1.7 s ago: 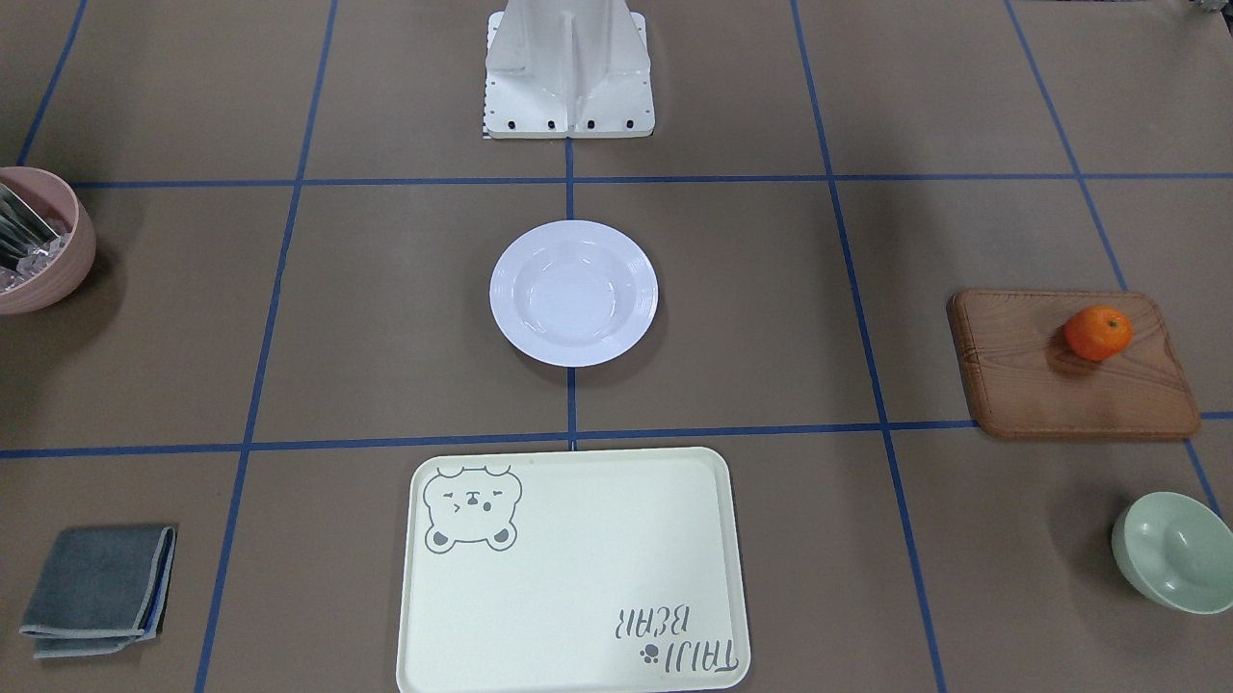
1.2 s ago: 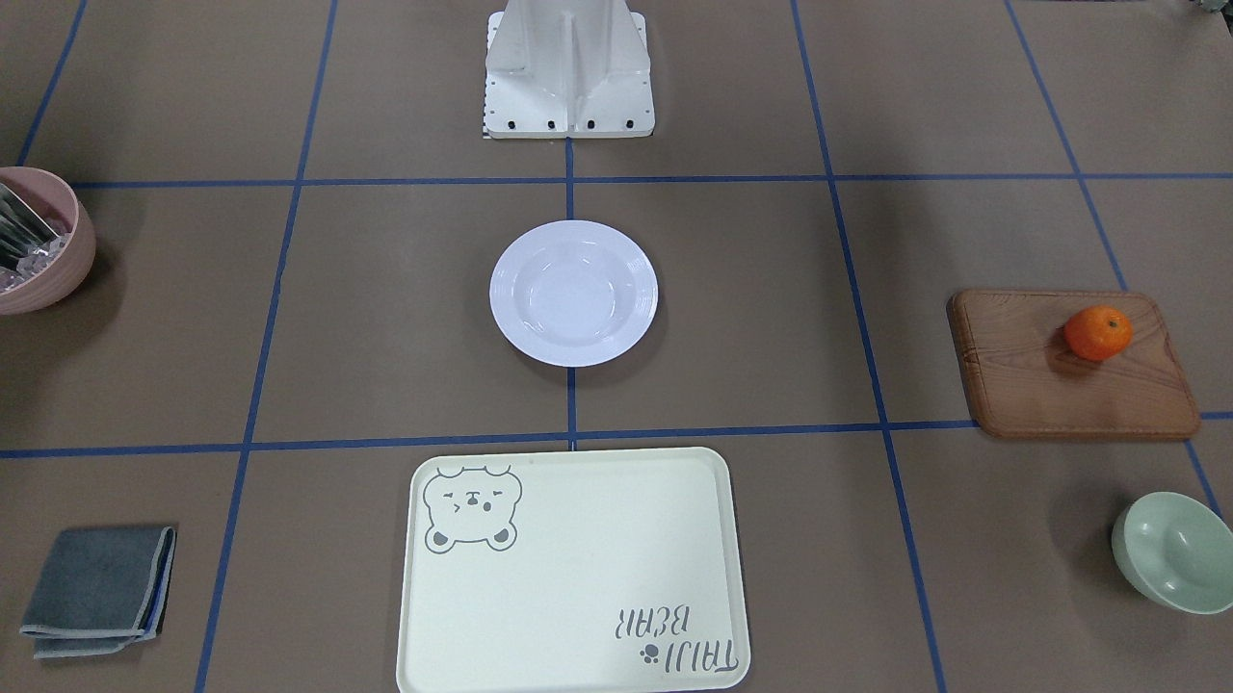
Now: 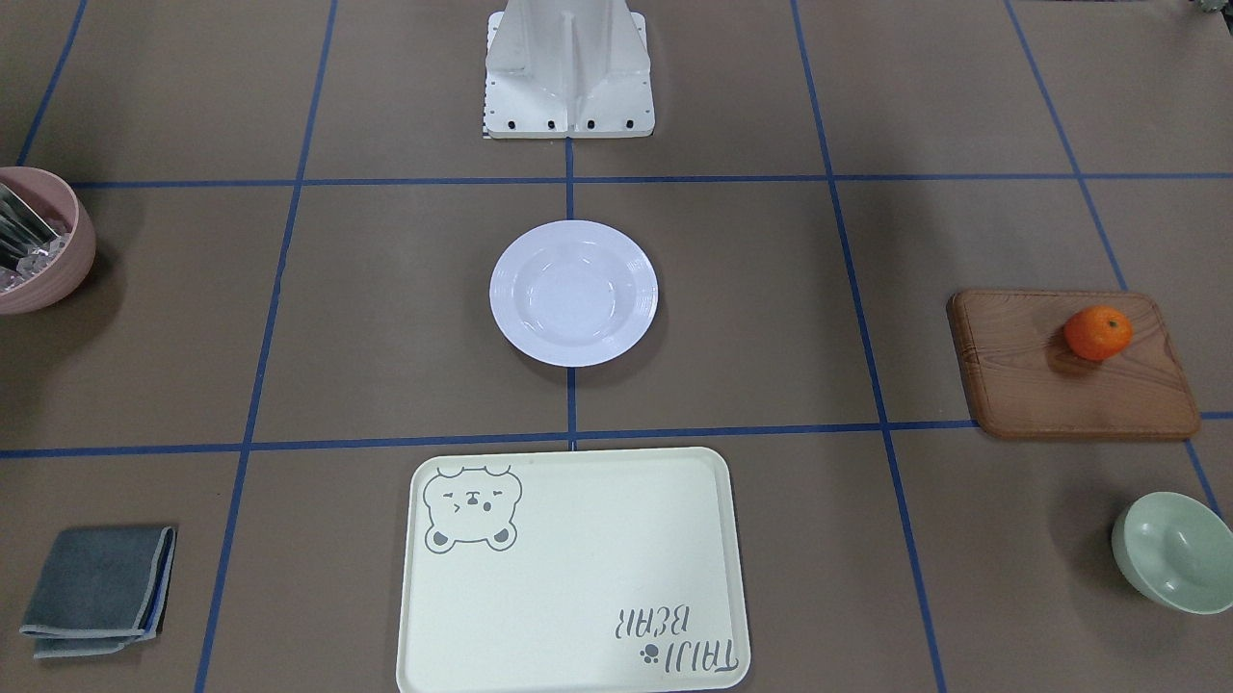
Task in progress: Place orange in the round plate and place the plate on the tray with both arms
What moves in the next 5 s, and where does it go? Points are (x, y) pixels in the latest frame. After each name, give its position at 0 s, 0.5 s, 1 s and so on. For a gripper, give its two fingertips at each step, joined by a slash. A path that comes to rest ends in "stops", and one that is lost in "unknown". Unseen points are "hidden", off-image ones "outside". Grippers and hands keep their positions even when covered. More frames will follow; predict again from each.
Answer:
orange: (1098, 333) (1098, 333) (1098, 333) (1098, 333) (1098, 333) (1099, 333) (1100, 331) (1047, 329) (931, 319) (632, 286) (587, 281)
robot's left gripper: outside outside/(1206, 282) (1220, 340)/(1152, 335) (1168, 360)/(1104, 358) (1147, 354)/(1084, 351) (1133, 339)/(1073, 336) (1115, 326)/(1070, 323) (1076, 317)/(1030, 314) (856, 310)/(808, 318) (651, 274)/(603, 285) (606, 271)/(560, 282)

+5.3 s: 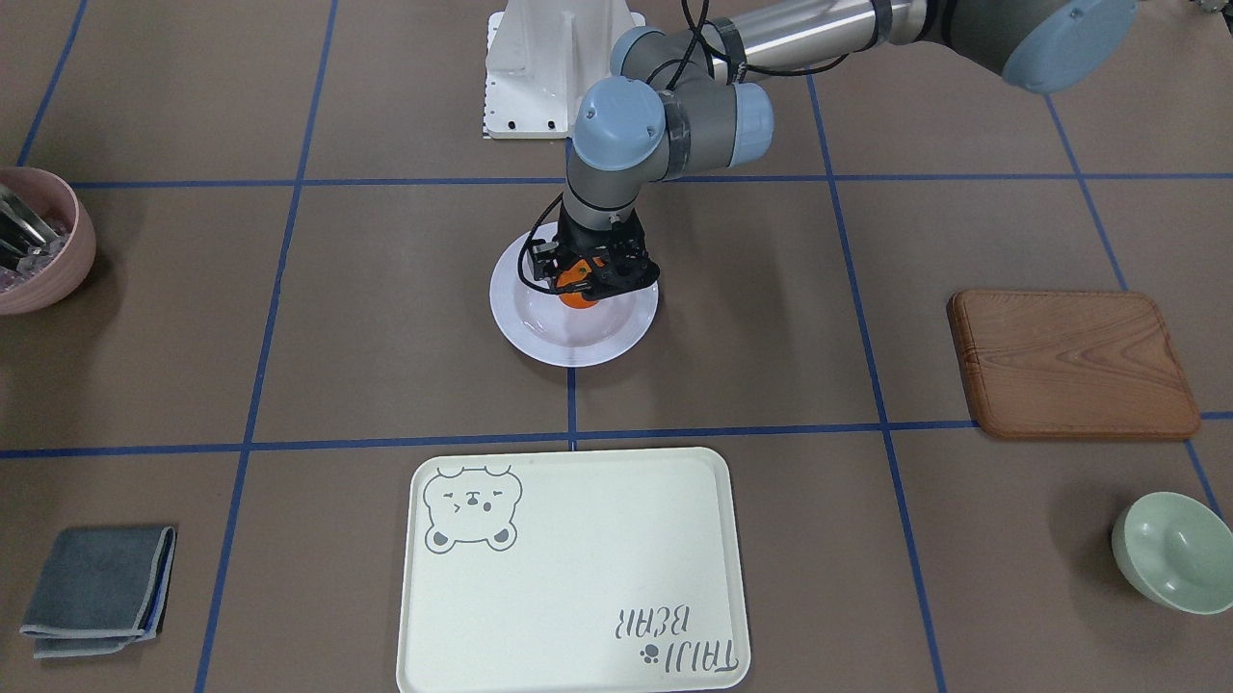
robot's left gripper: (601, 271)/(556, 282) (603, 273)/(557, 284) (604, 276)/(556, 287) (639, 285)/(573, 291) (830, 362)/(754, 371) (1015, 406)/(926, 410) (1049, 411)/(956, 413) (1055, 412)/(963, 415) stops
robot's right gripper: outside (23, 313)/outside (110, 307)/(53, 312) (223, 302)/(166, 309) (405, 302)/(355, 309) (493, 305)/(449, 314) (502, 301)/(465, 311) (520, 284)/(485, 296) (537, 275)/(501, 288) (553, 274)/(516, 286) (557, 276)/(521, 287)

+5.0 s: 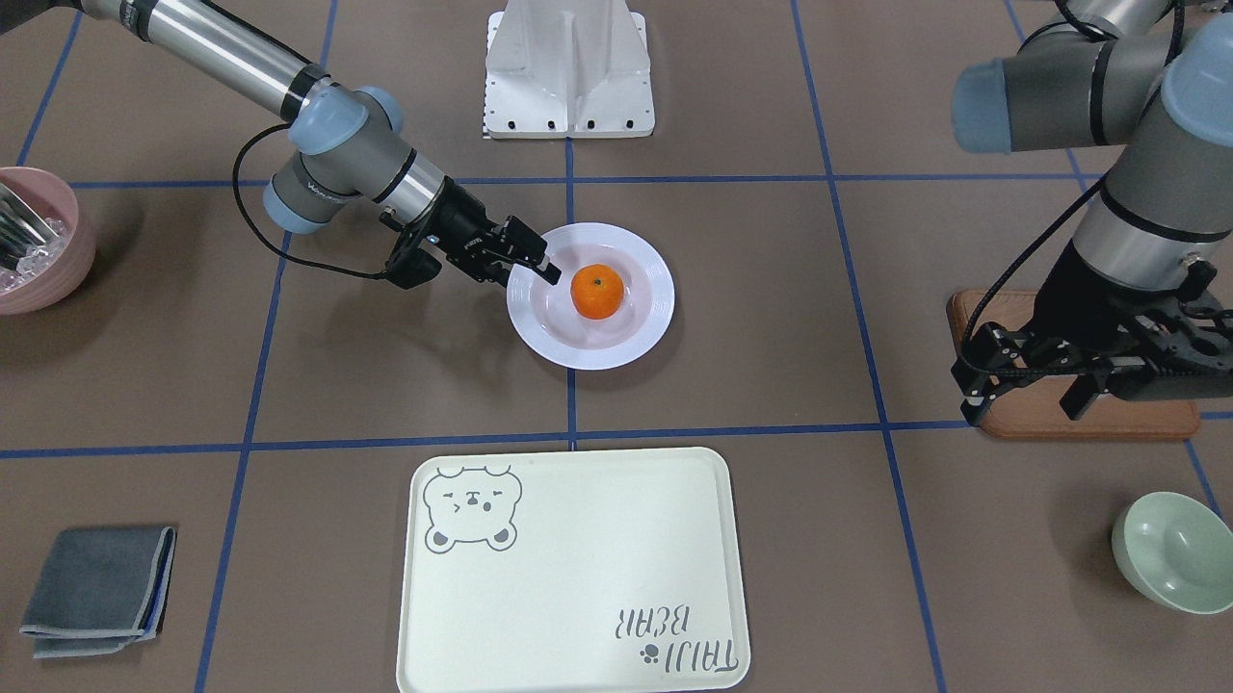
orange: (597, 291) (616, 293) (639, 306) (638, 363) (636, 421) (623, 508) (608, 586) (604, 592) stops
white round plate: (589, 295) (608, 297) (624, 300) (619, 348) (614, 397) (603, 480) (591, 558) stops
robot's left gripper: (1063, 412)/(970, 416) (1063, 412)/(970, 416) (1065, 410)/(973, 413) (1067, 409)/(975, 413) (1067, 408)/(976, 413) (1075, 407)/(985, 413) (1077, 407)/(986, 413) (1078, 407)/(987, 414) (1081, 405)/(991, 412) (1089, 391)/(1002, 399) (1149, 359)/(1060, 360)
robot's right gripper: (557, 277)/(521, 287) (558, 284)/(545, 289) (561, 287)/(558, 288) (576, 292)/(574, 292) (549, 342)/(548, 342) (533, 448)/(532, 447) (523, 509)/(522, 508) (524, 514)/(523, 513) (500, 499)/(469, 480) (351, 456)/(285, 435) (30, 369)/outside

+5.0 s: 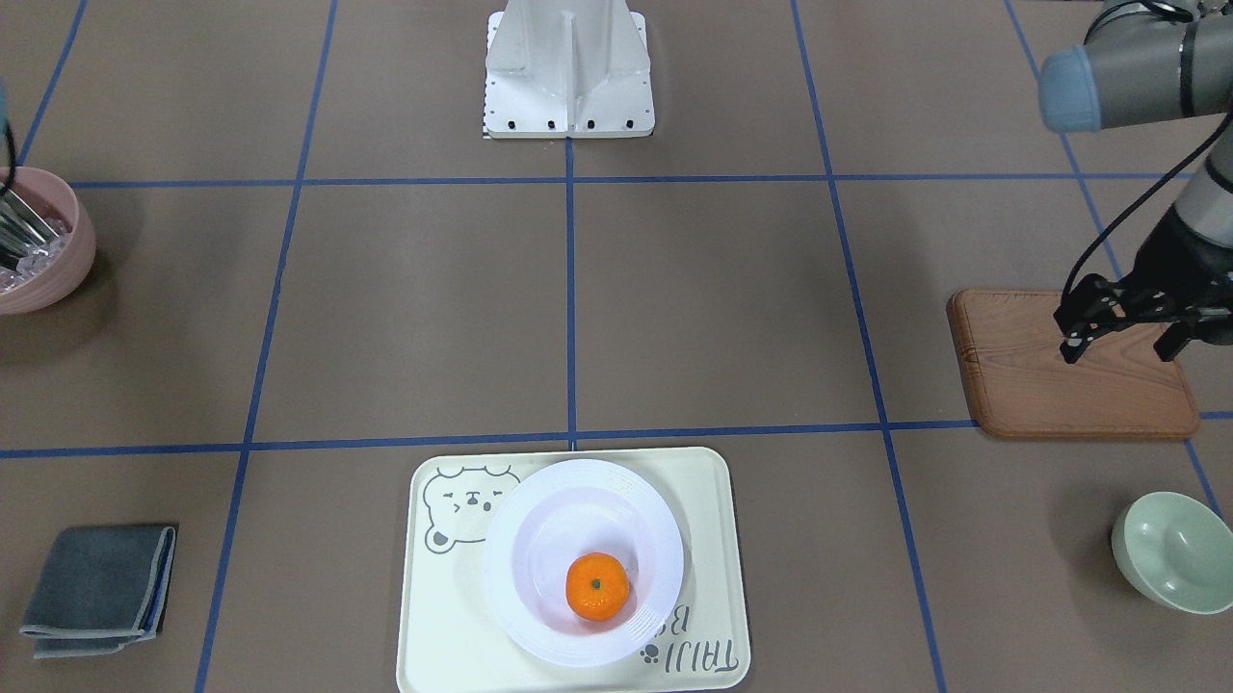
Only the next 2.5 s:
robot's left gripper: (1157, 354)/(1069, 355) outside/(1197, 285) outside outside stops
robot's right gripper: (4, 363)/outside outside outside stops

